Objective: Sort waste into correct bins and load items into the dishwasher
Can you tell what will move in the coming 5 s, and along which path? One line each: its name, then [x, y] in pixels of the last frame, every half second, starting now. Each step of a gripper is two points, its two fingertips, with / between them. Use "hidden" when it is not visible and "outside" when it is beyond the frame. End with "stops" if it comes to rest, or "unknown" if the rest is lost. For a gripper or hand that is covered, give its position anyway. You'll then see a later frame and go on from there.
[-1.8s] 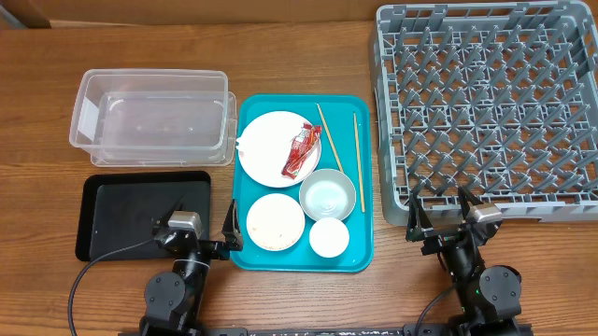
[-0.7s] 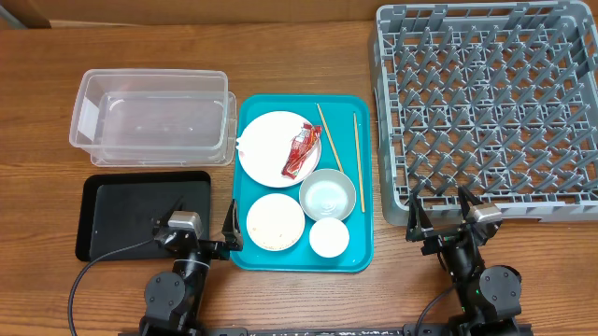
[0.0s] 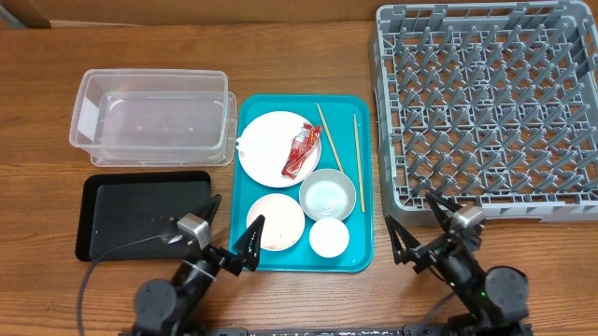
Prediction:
white cup: [329, 237] [328, 237] [327, 238] [326, 238] [326, 238] [326, 245] [322, 200] [324, 174] [318, 170] [358, 168] [408, 165]
robot's left gripper: [219, 197]/[260, 216] [207, 188]/[255, 192] [272, 216]/[307, 224] [316, 234]/[324, 236] [306, 225]/[331, 233] [312, 237]/[314, 238] [301, 202]/[301, 202] [305, 172]/[305, 172] [305, 172]/[305, 172] [307, 176]/[307, 174] [280, 200]/[307, 191]
robot's right gripper: [389, 217]/[427, 194] [409, 189]/[457, 181] [385, 182]/[427, 175] [385, 186]/[426, 179] [385, 186]/[426, 179] [385, 187]/[426, 180] [385, 191]/[421, 185] [333, 198]/[354, 176] [325, 196]/[337, 175] [325, 194]/[336, 174] [393, 169]/[417, 167]

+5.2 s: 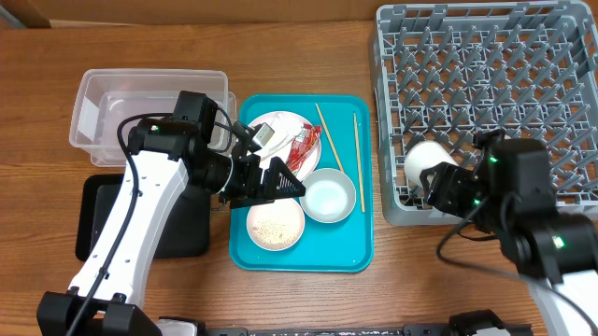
white cup: [429, 164] [418, 190] stops
pale pink bowl: [275, 222] [275, 222] [275, 222] [276, 226] [262, 223] [219, 206] [189, 198] [176, 195] [177, 192] [183, 186] [215, 185]
white rice: [274, 229] [274, 229] [274, 229] [275, 232] [261, 228] hidden hidden [164, 226] stops
robot's left gripper: [276, 199]/[304, 191] [270, 203]/[302, 198] [290, 218]/[320, 226] [303, 237]/[304, 237] [291, 237]/[291, 237] [231, 188]/[231, 188] [188, 184]/[188, 184] [169, 182]/[169, 182] [171, 183]/[171, 183] [176, 178]/[176, 177] [209, 180]/[209, 180]
robot's right gripper: [425, 178]/[453, 187] [412, 173]/[450, 190] [417, 156]/[459, 171] [419, 160]/[462, 174] [419, 160]/[462, 175] [419, 160]/[462, 175] [419, 161]/[462, 176] [419, 163]/[462, 177] stops

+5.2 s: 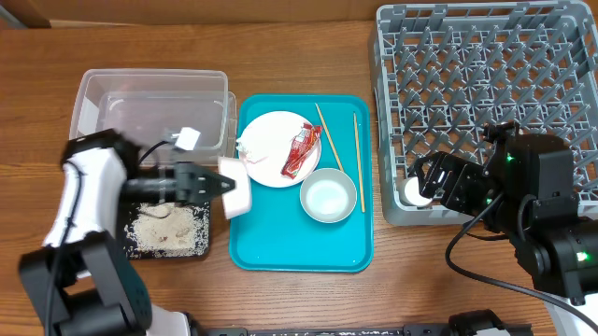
pale pink bowl: [235, 187] [259, 214] [274, 231] stops
crumpled white napkin: [267, 137] [267, 137] [267, 137] hidden [267, 137] hidden [197, 121] stops
red wrapper: [301, 150] [301, 150] [301, 150] [301, 150] [301, 150] [301, 150] [301, 150] [295, 153] [261, 152] [197, 137] [154, 129]
robot's left gripper: [237, 184]/[237, 184] [288, 227]/[288, 227] [276, 212]/[301, 213] [253, 136]/[289, 138] [264, 155]/[264, 155] [193, 101]/[198, 101] [243, 99]/[271, 100] [294, 142]/[312, 148] [290, 152]/[290, 152] [203, 96]/[207, 95] [201, 114]/[217, 112]
robot's right gripper: [418, 165]/[463, 180] [418, 166]/[464, 182] [417, 166]/[463, 182] [418, 169]/[464, 185] [415, 169]/[458, 183] [426, 172]/[474, 181] [425, 174]/[474, 183] [425, 176]/[474, 186] stops

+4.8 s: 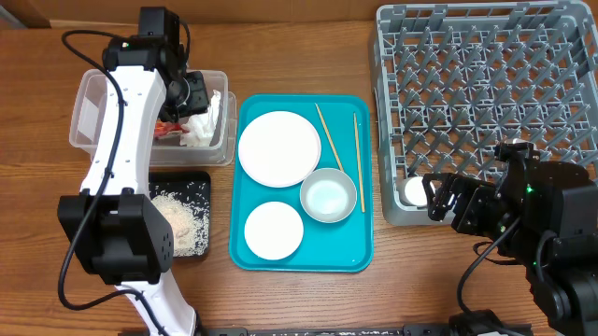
robot's left gripper: [185, 113]/[203, 109] [255, 125]/[279, 128] [287, 175]/[309, 178] [295, 196]/[310, 199] [224, 172]/[284, 180] [205, 180]/[268, 189] [169, 146]/[231, 154] [198, 177]/[250, 197] [211, 192]/[258, 213] stops
robot's right gripper: [425, 180]/[473, 189] [425, 183]/[473, 193] [425, 185]/[474, 195] [423, 186]/[471, 196] [431, 161]/[482, 164] [430, 165]/[481, 169] [430, 166]/[482, 169] [431, 165]/[482, 169] [431, 166]/[482, 169] [430, 166]/[482, 169] [414, 165]/[461, 162]

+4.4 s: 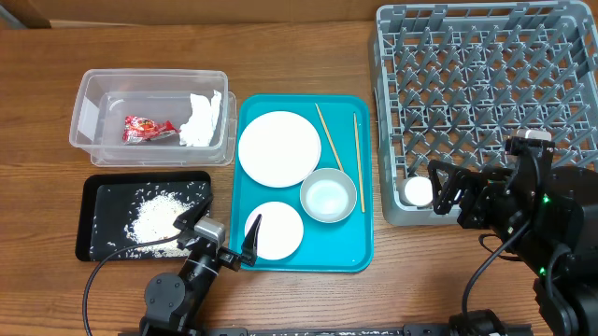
pale pink bowl: [274, 231] [274, 231] [274, 231] [274, 231] [260, 238] stops
light grey bowl: [328, 195] [328, 195] [328, 195] [328, 195] [323, 212] [412, 121] [474, 77] [480, 92] [469, 91] [463, 100] [436, 119]
robot's right gripper: [430, 166]/[482, 169] [425, 165]/[474, 166] [352, 209]/[390, 206] [338, 206]/[364, 205] [355, 212]/[355, 212] [435, 133]/[435, 133] [507, 104]/[507, 104] [489, 111]/[490, 111] [487, 106]/[487, 106] [480, 120]/[481, 120] [439, 133]/[454, 130]

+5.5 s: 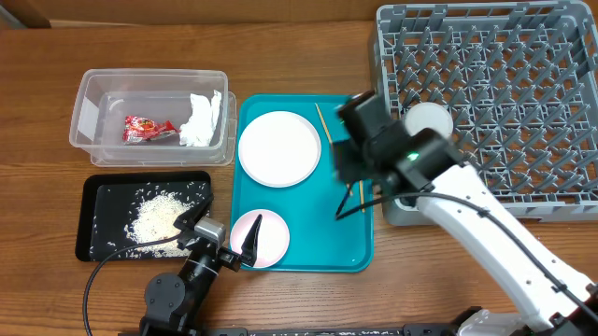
pale pink bowl: [260, 238] [265, 235] [296, 214] [464, 82] [562, 105] [550, 103] [538, 101] [526, 105] [511, 111] [482, 122] [477, 124]
robot's right gripper: [330, 163]/[359, 156] [286, 234]/[302, 233] [332, 210]/[332, 210] [509, 113]/[510, 114] [573, 136]/[574, 136] [559, 137]/[559, 137] [553, 122]/[553, 123] [528, 118]/[529, 118] [518, 124]/[523, 125] [444, 133]/[455, 132] [340, 150]/[357, 149]

